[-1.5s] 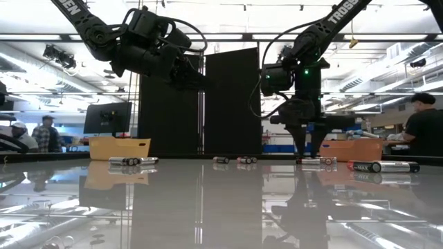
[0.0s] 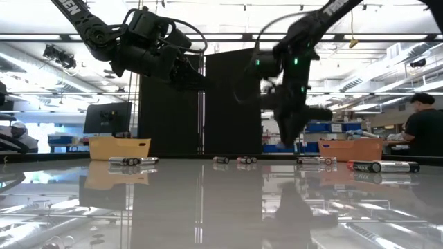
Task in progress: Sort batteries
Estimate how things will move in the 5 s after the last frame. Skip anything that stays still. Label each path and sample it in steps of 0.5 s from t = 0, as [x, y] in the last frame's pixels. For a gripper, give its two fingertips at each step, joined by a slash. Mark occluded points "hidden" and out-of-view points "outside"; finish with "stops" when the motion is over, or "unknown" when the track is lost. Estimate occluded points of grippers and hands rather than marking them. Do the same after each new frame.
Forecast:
robot's left gripper: [217, 89]/[217, 88] [217, 88]/[217, 87] [217, 90]/[216, 88] [217, 89]/[217, 88] [217, 89]/[217, 87] [217, 90]/[216, 88] [204, 103]/[204, 101] [181, 117]/[182, 115] [162, 124]/[165, 122] [151, 137]/[160, 135] [152, 157]/[163, 157]
robot's right gripper: [288, 145]/[286, 144] [317, 90]/[317, 91] outside outside outside outside [437, 82]/[437, 82] [292, 110]/[292, 111] [277, 117]/[277, 117] stops

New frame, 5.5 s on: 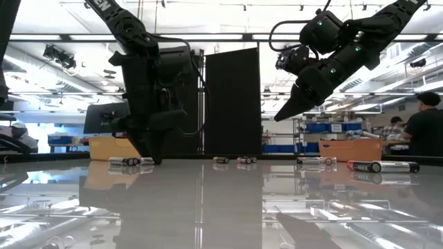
black and silver battery: [147, 160] [170, 151] [233, 108] [245, 64] [249, 32] [253, 20] [255, 17] [256, 14] stops
robot's left gripper: [152, 168]/[160, 169] [184, 151]/[186, 152] [242, 102]/[244, 100] [248, 45]/[248, 43] [252, 23]/[252, 20] [255, 11]/[255, 8] [257, 9]/[257, 7] [259, 8]/[259, 6] stops
robot's right gripper: [276, 119]/[276, 119] [281, 123]/[281, 123] [291, 134]/[291, 134] [273, 84]/[273, 84] [255, 27]/[257, 36] [254, 26]/[257, 34] [254, 22]/[257, 30] [255, 20]/[256, 26] [255, 21]/[256, 24] [255, 16]/[257, 22] [254, 17]/[256, 23]

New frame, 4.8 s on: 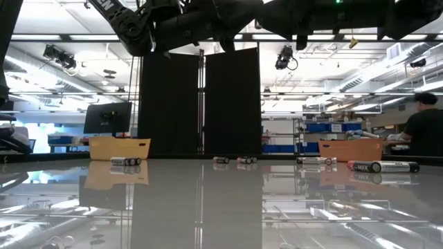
black and silver battery: [259, 15] [259, 16] [267, 24] [295, 60] [331, 113] [347, 143] hidden hidden hidden hidden hidden
robot's left gripper: [262, 11]/[261, 8] [261, 9]/[261, 6] [262, 18]/[262, 10] [255, 37]/[256, 31] [241, 61]/[242, 58] [228, 76]/[229, 73] [228, 77]/[229, 74] [228, 77]/[229, 74] [229, 81]/[229, 77] [228, 88]/[228, 83] [227, 95]/[226, 91]
robot's right gripper: [254, 14]/[256, 23] [255, 19]/[256, 23] [258, 29]/[259, 32] [291, 71]/[292, 72] [335, 120]/[337, 119] [352, 148]/[355, 147] [352, 153]/[357, 151] [344, 127]/[346, 127] [296, 117]/[296, 117] [285, 113]/[285, 113] [289, 117]/[289, 117]

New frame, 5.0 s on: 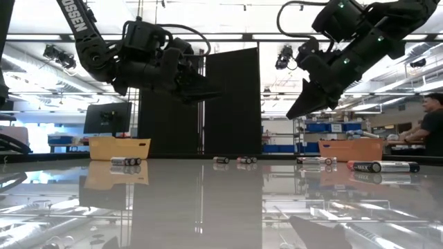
robot's left gripper: [227, 95]/[226, 91] [227, 98]/[226, 94] [226, 102]/[225, 98] [226, 102]/[225, 98] [222, 115]/[221, 111] [221, 117]/[220, 115] [219, 121]/[218, 119] stops
robot's right gripper: [289, 117]/[289, 117] [297, 125]/[298, 125] [322, 130]/[322, 130] [338, 127]/[338, 128] [285, 101]/[286, 102] [254, 121]/[256, 122] [249, 152]/[256, 152] [253, 162]/[259, 162] [253, 148]/[255, 148] [303, 98]/[305, 100] outside

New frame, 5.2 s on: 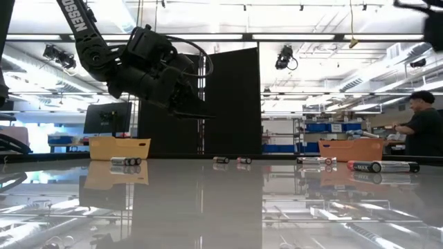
robot's left gripper: [220, 118]/[220, 116] [223, 113]/[223, 110] [223, 113]/[223, 110] [226, 111]/[226, 108] [229, 114]/[229, 112] [221, 125]/[219, 123] [217, 130]/[215, 129] [207, 138]/[206, 137] [165, 138]/[162, 137] [148, 140]/[145, 139] [204, 97]/[204, 96]
robot's right gripper: outside outside outside outside [422, 106]/[422, 106] [326, 118]/[326, 118] [307, 134]/[307, 134] [299, 134]/[300, 134] [295, 131]/[295, 131] [289, 130]/[290, 130] [307, 144]/[308, 144]

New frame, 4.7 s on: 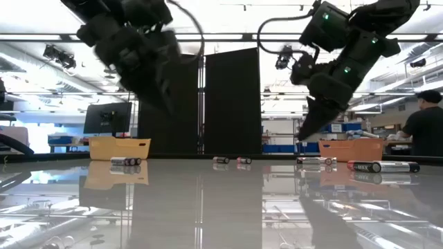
red-tipped battery: [327, 161] [327, 161] [327, 161] [331, 161] [336, 160] [326, 143] [266, 67] [254, 19] [254, 16] [255, 13] [222, 40]
robot's left gripper: [176, 120]/[175, 118] [203, 102]/[203, 101] [204, 104]/[204, 104] [202, 107]/[202, 106] [202, 106]/[202, 106] [207, 78]/[207, 78] [214, 47]/[214, 46] [235, 28]/[235, 19] [258, 17]/[258, 6] [259, 7]/[259, 4] outside
robot's right gripper: [300, 139]/[300, 139] [305, 144]/[308, 144] [323, 151]/[334, 151] [327, 157]/[338, 158] [339, 164]/[345, 164] [335, 151]/[338, 151] [263, 63]/[265, 65] [257, 27]/[258, 30] [257, 23]/[258, 25] [257, 21]/[259, 24] [260, 31]/[266, 36]

